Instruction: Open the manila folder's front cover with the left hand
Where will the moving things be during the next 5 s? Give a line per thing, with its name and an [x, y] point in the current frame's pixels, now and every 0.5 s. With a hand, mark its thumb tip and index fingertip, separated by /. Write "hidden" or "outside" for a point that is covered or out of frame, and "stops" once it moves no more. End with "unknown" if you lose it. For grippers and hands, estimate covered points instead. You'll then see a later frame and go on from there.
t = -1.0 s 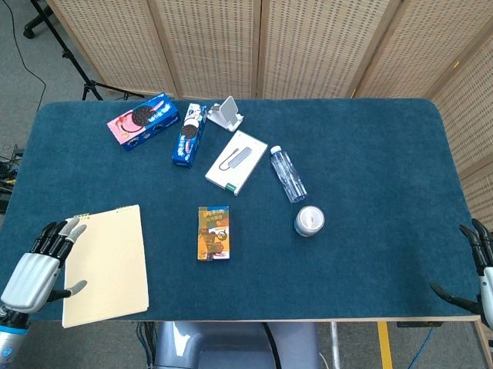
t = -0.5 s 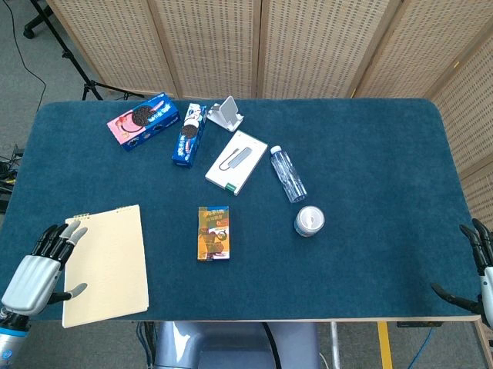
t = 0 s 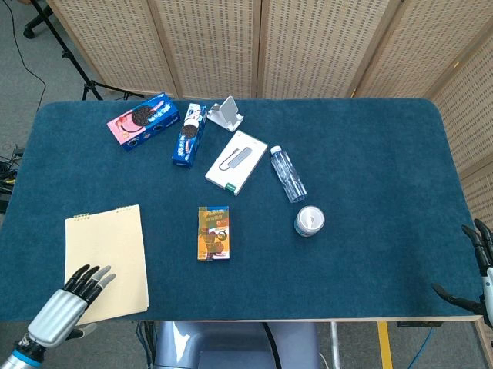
manila-covered spiral notebook: [106, 265] [106, 265] [106, 265] [106, 265] [106, 265] [105, 264] [105, 264] [105, 266] [107, 270] [111, 278] [109, 275]
left robot hand: [96, 325]/[115, 275] [104, 334]/[128, 288] [103, 329]/[125, 287] [102, 325]/[123, 287] [103, 321]/[120, 292] [103, 318]/[117, 299] [103, 316]/[113, 303] [104, 317]/[114, 306] [106, 322]/[116, 312] [108, 328]/[119, 319] [96, 274]/[104, 268]

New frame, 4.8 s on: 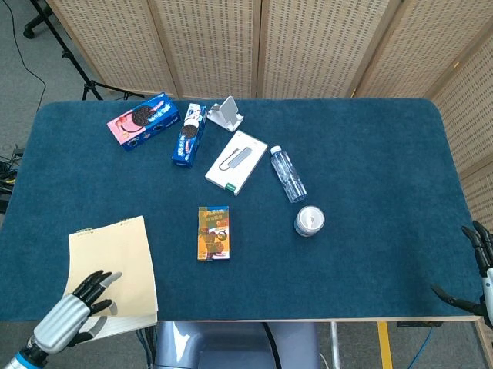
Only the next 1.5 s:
manila-covered spiral notebook: [111, 278] [107, 272] [103, 246] [108, 237]
left robot hand: [106, 316]/[116, 311] [85, 225]/[92, 218] [64, 163]/[66, 156] [68, 161]/[41, 106]
right robot hand: [432, 286]/[462, 227] [431, 285]/[461, 227] [427, 286]/[453, 226] [424, 288]/[449, 227]

